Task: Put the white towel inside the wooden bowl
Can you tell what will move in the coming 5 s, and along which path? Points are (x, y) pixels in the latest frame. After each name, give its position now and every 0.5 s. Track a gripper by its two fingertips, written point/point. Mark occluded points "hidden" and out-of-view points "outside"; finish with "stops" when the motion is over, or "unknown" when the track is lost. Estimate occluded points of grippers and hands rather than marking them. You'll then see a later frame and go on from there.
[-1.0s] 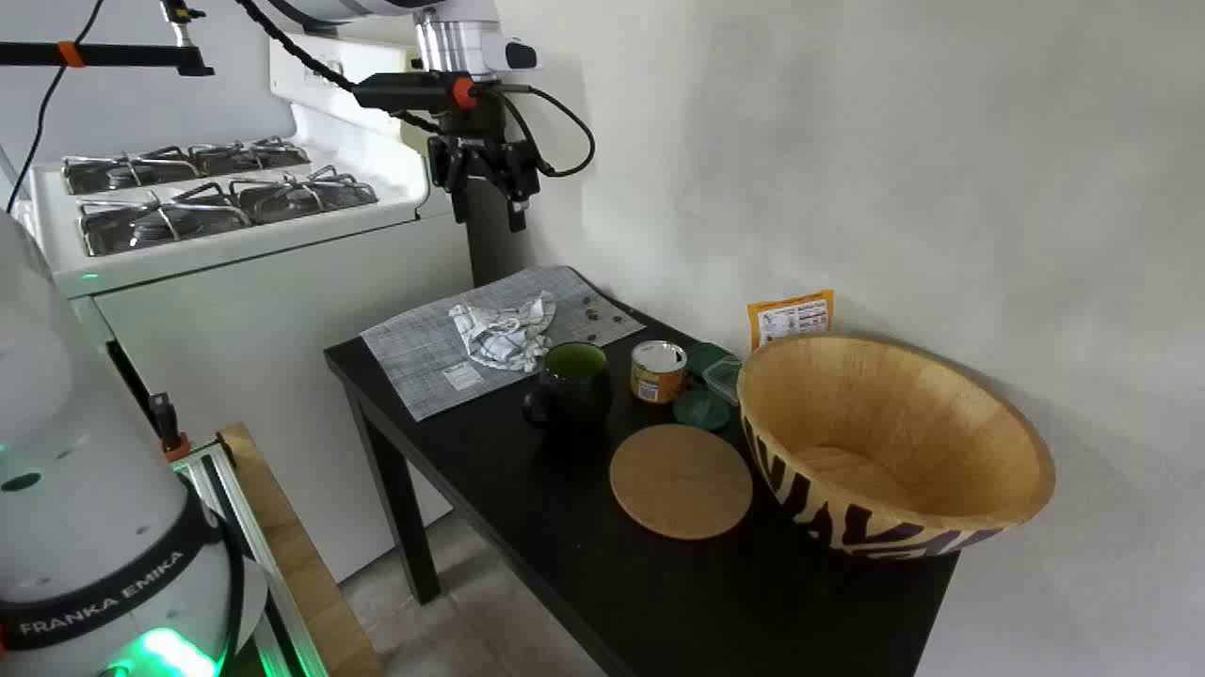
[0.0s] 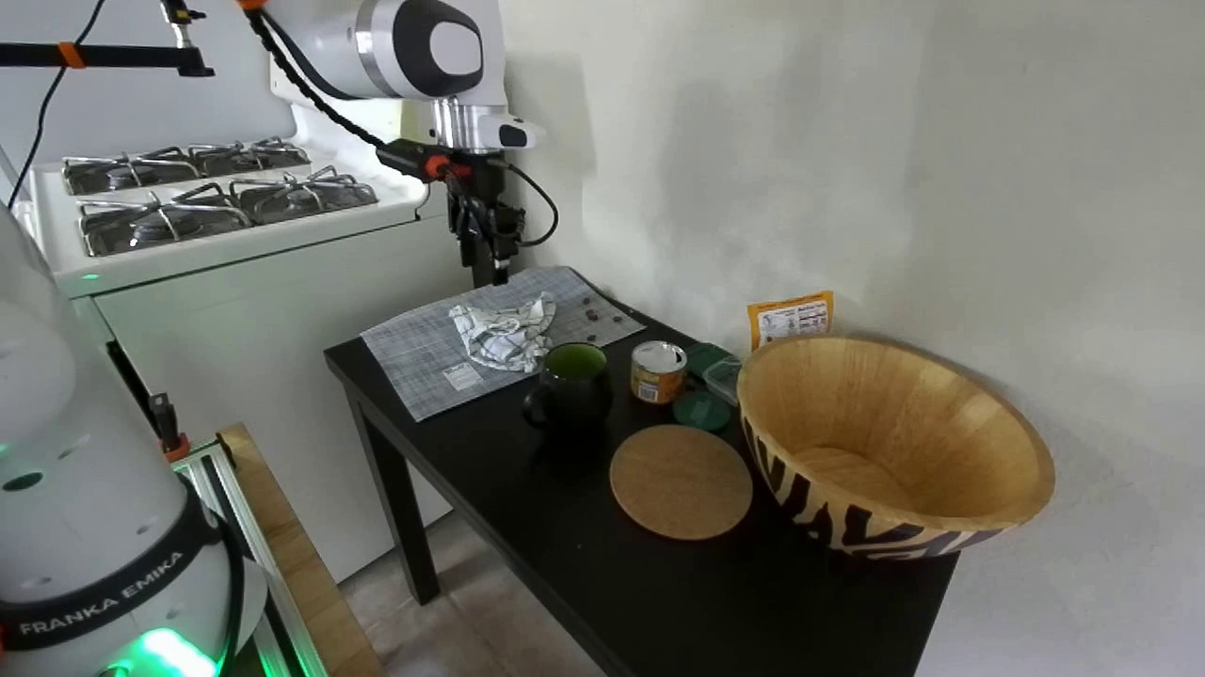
white checked towel: (503, 333) (503, 333) (503, 333) (503, 333) (504, 333) (505, 331) (511, 323) (535, 296) (577, 248) (598, 231) (672, 270)
gripper: (503, 282)/(474, 266) (514, 294)/(487, 276) (531, 292)/(514, 261) (516, 325)/(504, 292) (518, 353)/(506, 321) (521, 347)/(513, 332) (520, 337)/(518, 332) (537, 302)/(533, 297) (584, 239)/(580, 234) (586, 213)/(582, 209) (655, 260)/(654, 254)

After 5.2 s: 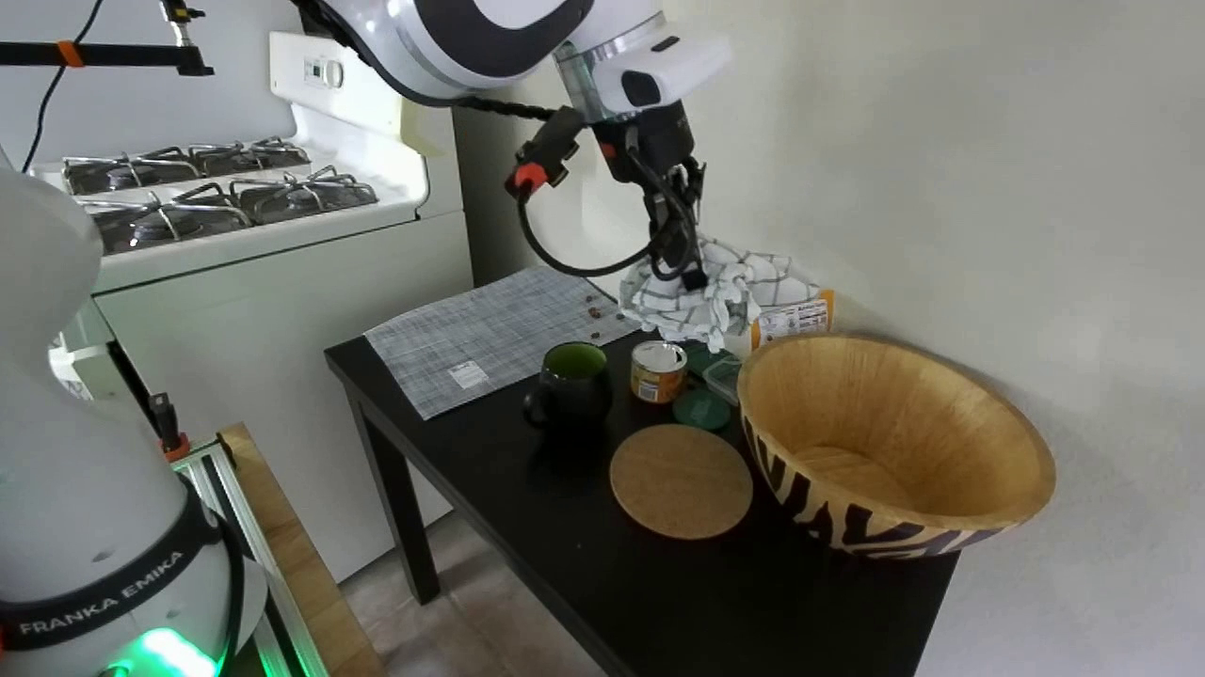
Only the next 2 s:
white checked towel: (716, 293) (836, 355) (902, 396) (874, 415) (857, 454)
gripper: (697, 285)/(697, 277) (815, 347)/(815, 336) (884, 386)/(886, 375) (863, 407)/(864, 397) (836, 453)/(839, 437)

